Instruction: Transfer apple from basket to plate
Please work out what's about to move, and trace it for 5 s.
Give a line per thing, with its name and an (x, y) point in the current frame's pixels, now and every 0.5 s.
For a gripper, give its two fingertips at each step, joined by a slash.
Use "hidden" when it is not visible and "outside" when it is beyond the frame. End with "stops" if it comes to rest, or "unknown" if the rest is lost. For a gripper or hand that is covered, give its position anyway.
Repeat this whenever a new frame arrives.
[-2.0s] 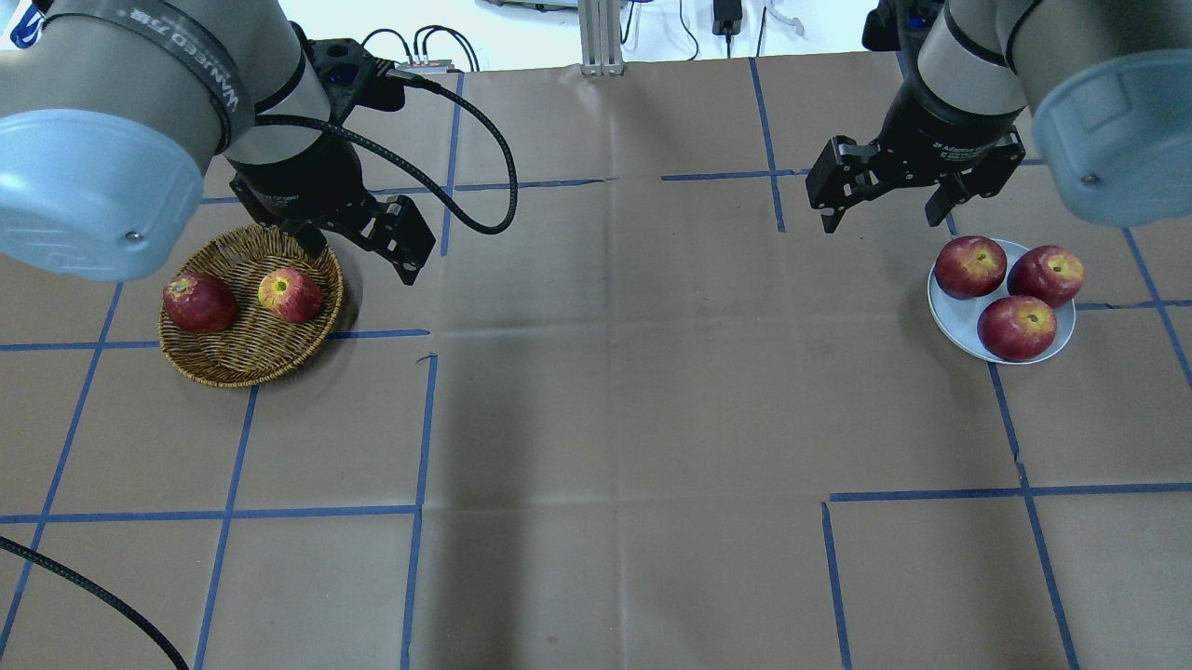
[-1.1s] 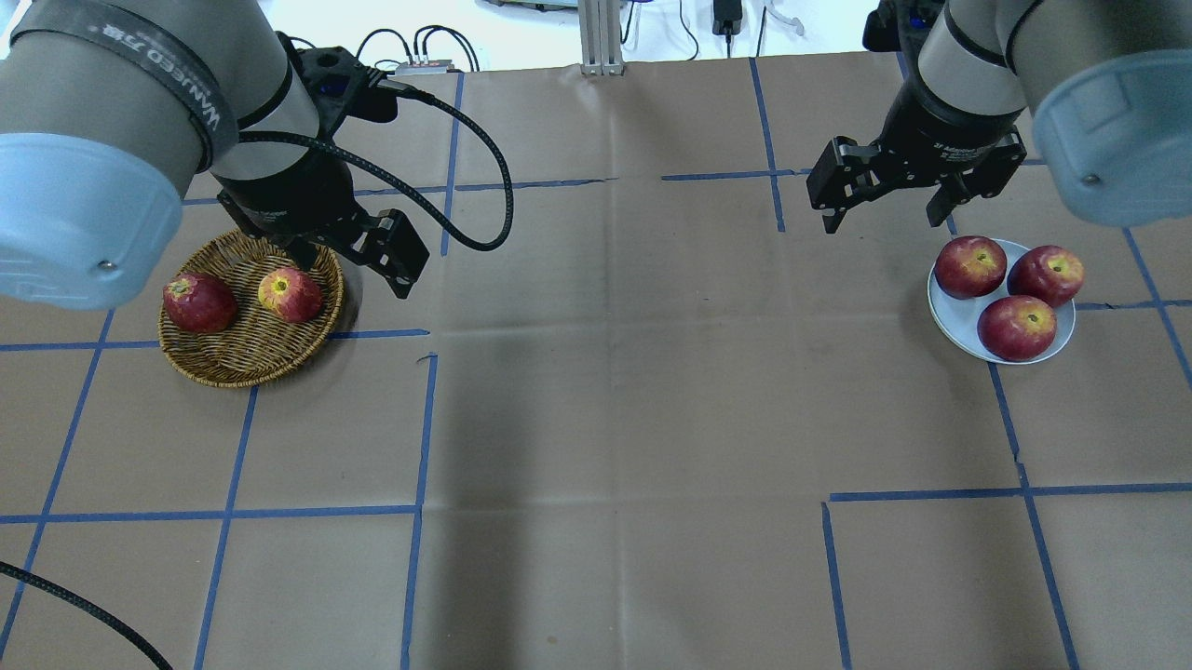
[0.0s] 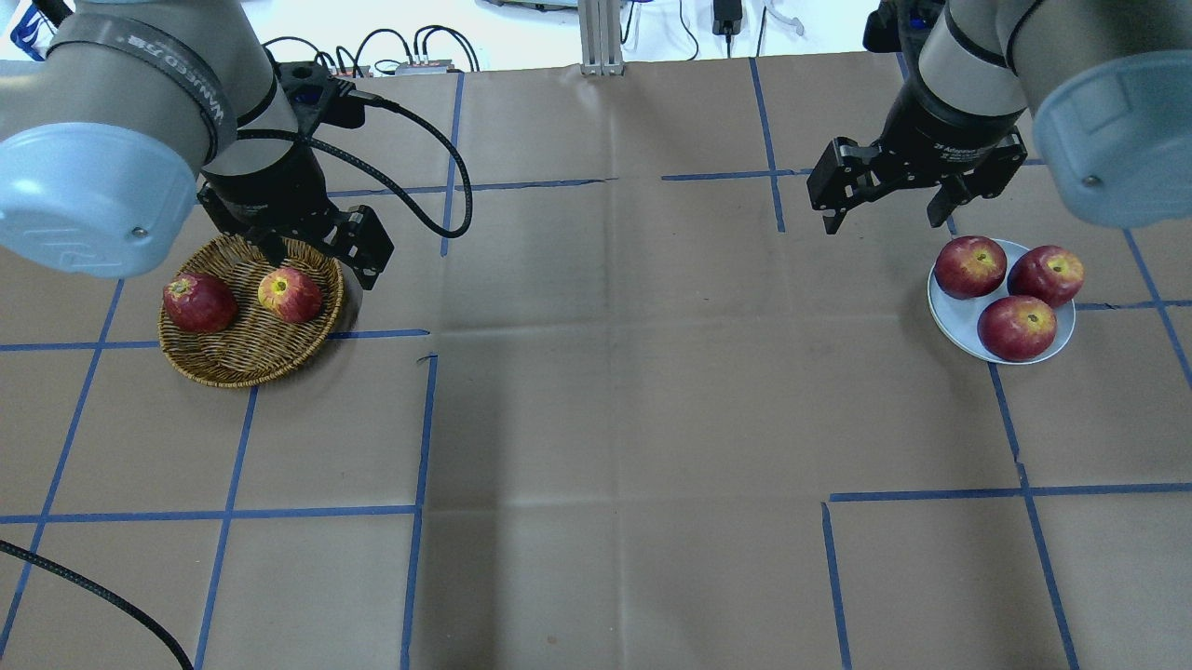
red-yellow apple: (289, 294) (289, 294) (289, 294) (289, 294) (290, 293) (309, 271) (328, 249) (378, 239) (514, 266) (594, 287) (611, 298)
robot's left gripper: (284, 260)/(368, 280) (250, 249)/(327, 268) (225, 251)/(292, 269) (238, 268)/(298, 286) (256, 281)/(312, 298) (270, 287)/(309, 297) (271, 257)/(305, 266) (367, 227)/(403, 234) (504, 260)/(541, 265) (581, 280)/(617, 284) (596, 293)/(632, 298)

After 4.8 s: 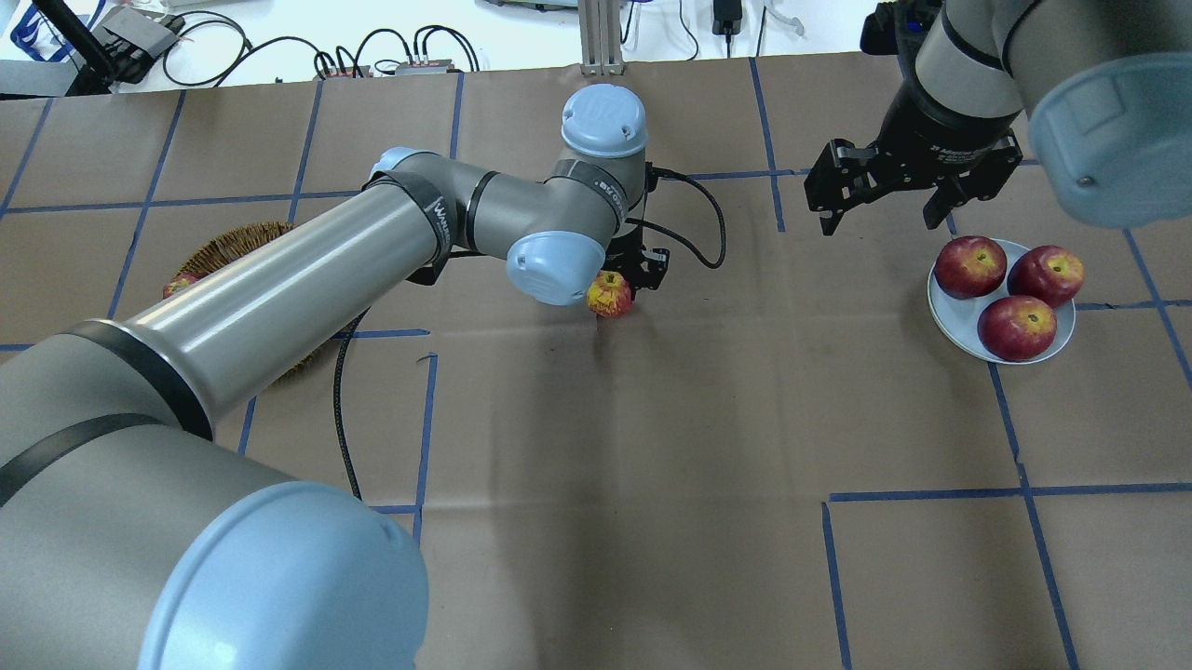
red-yellow apple: (611, 294) (612, 303) (613, 307) (615, 303) (615, 303) (615, 303) (615, 303) (615, 303) (615, 306) (623, 285) (662, 245)
robot's left gripper: (593, 287)/(629, 292) (596, 299)/(632, 304) (591, 303)/(635, 308) (552, 263)/(622, 270) (413, 209)/(495, 218) (281, 198)/(372, 211) (251, 213)/(344, 224) stops
robot's right gripper: (829, 226)/(924, 221) (829, 226)/(924, 221) (829, 225)/(924, 220) (829, 225)/(923, 220) (822, 214)/(916, 210) (721, 211)/(807, 213) (613, 240)/(688, 245) (585, 271)/(653, 275) (584, 308)/(647, 309) (596, 305)/(641, 306) (630, 253)/(672, 256)

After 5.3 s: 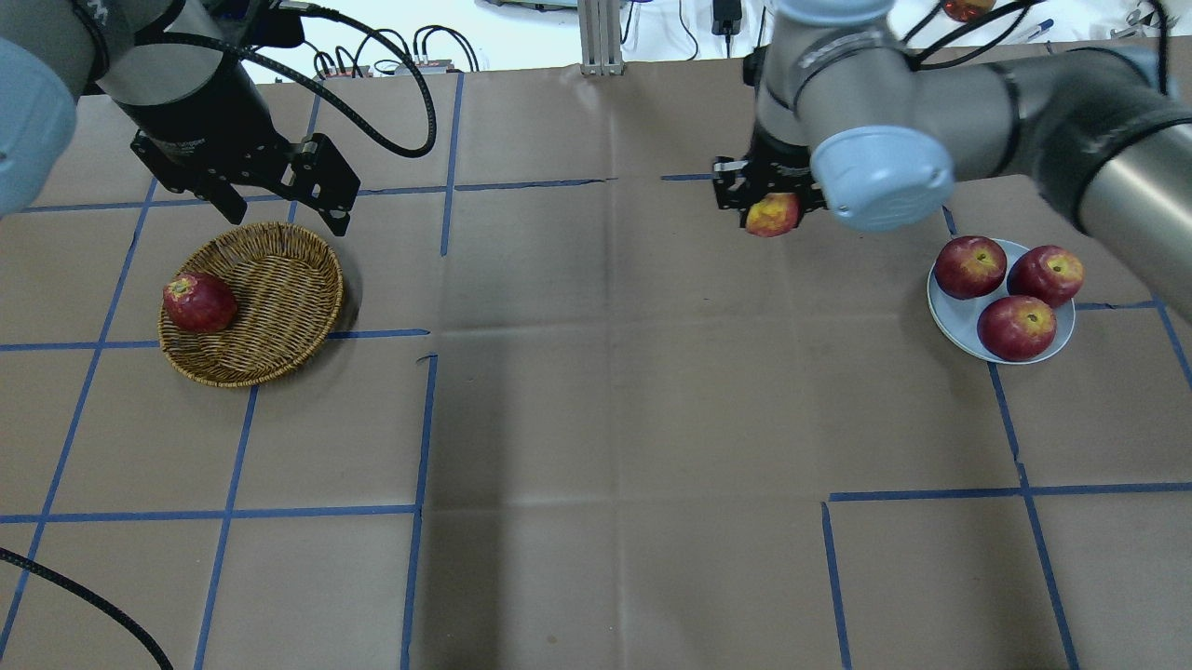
red-yellow apple: (773, 210) (986, 218) (1070, 241) (1055, 255) (1039, 267) (1031, 271) stops
robot's right gripper: (747, 220)/(794, 221) (960, 228)/(1009, 224) (1042, 253)/(1085, 247) (1026, 271)/(1066, 265) (1020, 278)/(1060, 273) (1014, 270)/(1086, 260) (1036, 245)/(1119, 234) (964, 241)/(1059, 233) (868, 260)/(966, 254) (848, 250)/(946, 244) (847, 248)/(945, 242)

